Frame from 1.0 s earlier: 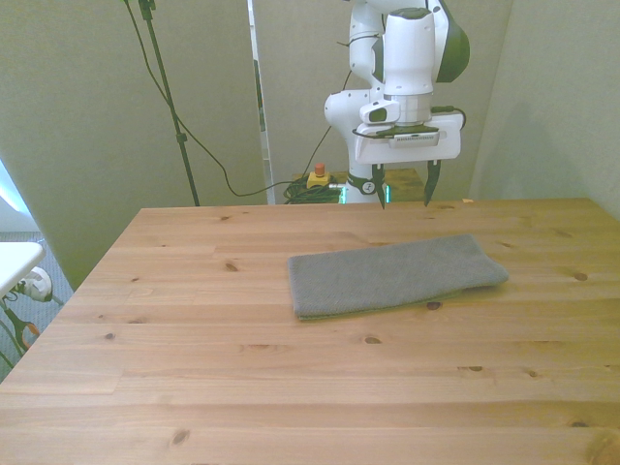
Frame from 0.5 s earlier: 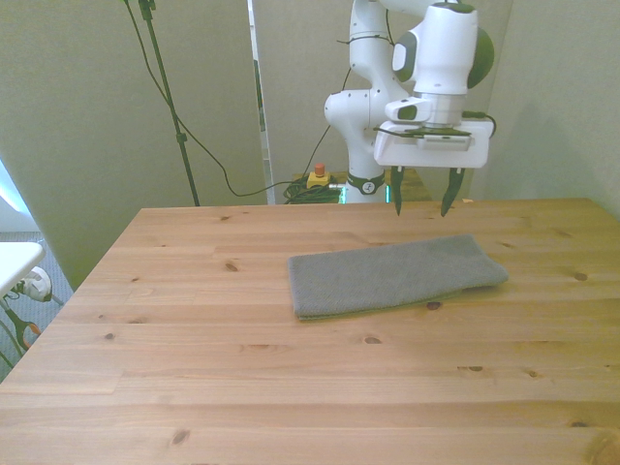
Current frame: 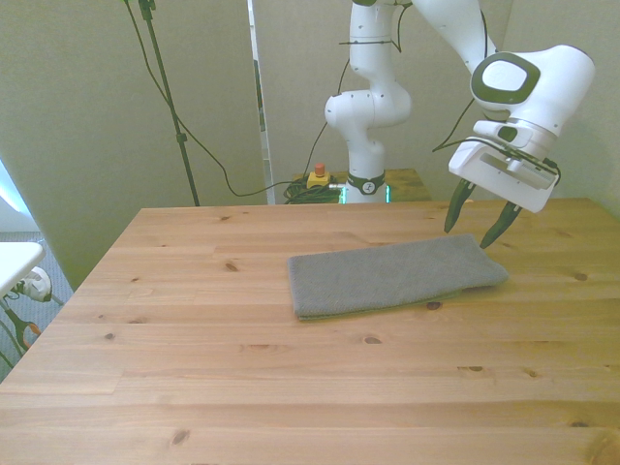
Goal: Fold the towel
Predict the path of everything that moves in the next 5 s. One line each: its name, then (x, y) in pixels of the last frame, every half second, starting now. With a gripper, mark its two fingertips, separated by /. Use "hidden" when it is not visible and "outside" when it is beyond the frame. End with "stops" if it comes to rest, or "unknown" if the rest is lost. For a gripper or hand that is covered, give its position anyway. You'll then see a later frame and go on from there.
gray towel: (390, 275) (390, 275) (390, 275) (390, 275) (390, 275) (390, 275) (389, 275) (386, 275) (373, 270) (353, 270) (340, 271)
gripper: (448, 230)/(482, 244) (467, 233)/(495, 252) (474, 242)/(501, 261) (456, 245)/(483, 266) (451, 245)/(478, 266) (457, 253)/(472, 265) (455, 259)/(464, 265) (454, 241)/(454, 241) (412, 212)/(413, 212) (351, 218)/(351, 218) (326, 230)/(326, 230)

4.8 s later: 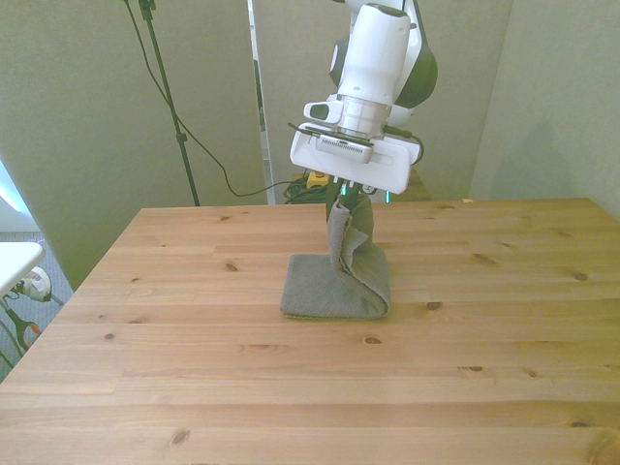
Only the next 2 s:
gray towel: (343, 271) (335, 270) (330, 273) stops
gripper: (335, 229)/(335, 229) (323, 230)/(323, 230) (320, 224)/(325, 226) (318, 221)/(343, 227) (328, 182)/(369, 186)

